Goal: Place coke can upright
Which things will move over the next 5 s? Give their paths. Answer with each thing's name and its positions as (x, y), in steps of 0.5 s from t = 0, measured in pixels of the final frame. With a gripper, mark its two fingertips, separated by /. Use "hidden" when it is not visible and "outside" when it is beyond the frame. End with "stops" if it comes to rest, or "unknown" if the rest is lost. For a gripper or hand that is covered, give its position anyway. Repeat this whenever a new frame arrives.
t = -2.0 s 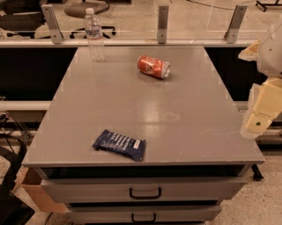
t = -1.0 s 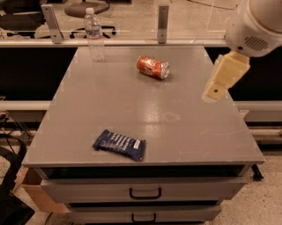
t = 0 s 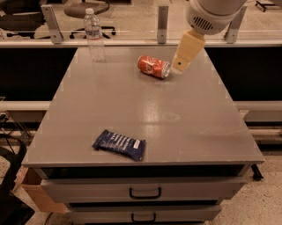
robot gripper: (176, 71)/(185, 42) (173, 72)/(182, 44) (166, 73)/(173, 47) (158, 73)/(163, 50) (156, 73)/(159, 52) (150, 73)/(153, 53) (146, 73)/(151, 54) (144, 74)/(150, 55) (141, 76)/(149, 57) (139, 80)/(150, 59) (142, 81)/(153, 61)

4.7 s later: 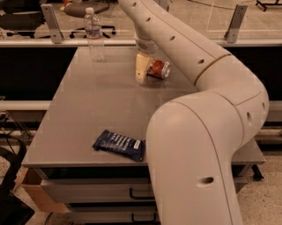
red coke can: (154, 67) (154, 67) (154, 67) (154, 66) (155, 65) (156, 64) (161, 57) (166, 51) (169, 48) (179, 42) (176, 45)
robot gripper: (140, 81)/(151, 60) (143, 81)/(154, 62) (145, 80)/(155, 62) (147, 77)/(156, 63) (150, 75)/(156, 63) (151, 74)/(158, 61) (155, 66)/(162, 54) (158, 59)/(166, 48) (160, 54)/(167, 44) (169, 47)/(175, 39) (165, 49)/(171, 41)

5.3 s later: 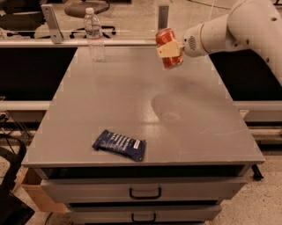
red coke can: (169, 49) (160, 50) (156, 47) (155, 44) (154, 41) (155, 46) (151, 52) (151, 56) (153, 58) (155, 59) (156, 58)
robot gripper: (158, 53)/(164, 45) (149, 54)/(155, 46) (146, 52)/(152, 43) (146, 50)/(153, 40) (146, 47)/(154, 36) (147, 53)/(155, 41) (143, 60)/(151, 48) (143, 63)/(150, 52) (146, 65)/(152, 54) (148, 66)/(154, 55) (149, 66)/(156, 56)

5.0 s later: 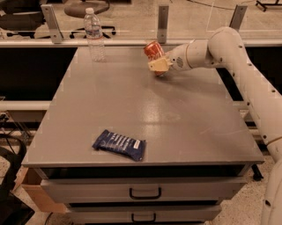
red coke can: (156, 58) (157, 55) (158, 51) (159, 49) (161, 49) (163, 50) (166, 52) (168, 54) (169, 56) (171, 57) (174, 60)
robot gripper: (149, 66)/(156, 56) (150, 62)/(156, 52) (150, 58)/(156, 49) (151, 56)/(156, 47) (153, 56)/(158, 47) (155, 58)/(162, 48) (158, 61)/(167, 50) (160, 63)/(170, 51) (162, 65)/(172, 52) (164, 67)/(174, 54) (165, 69)/(176, 57)

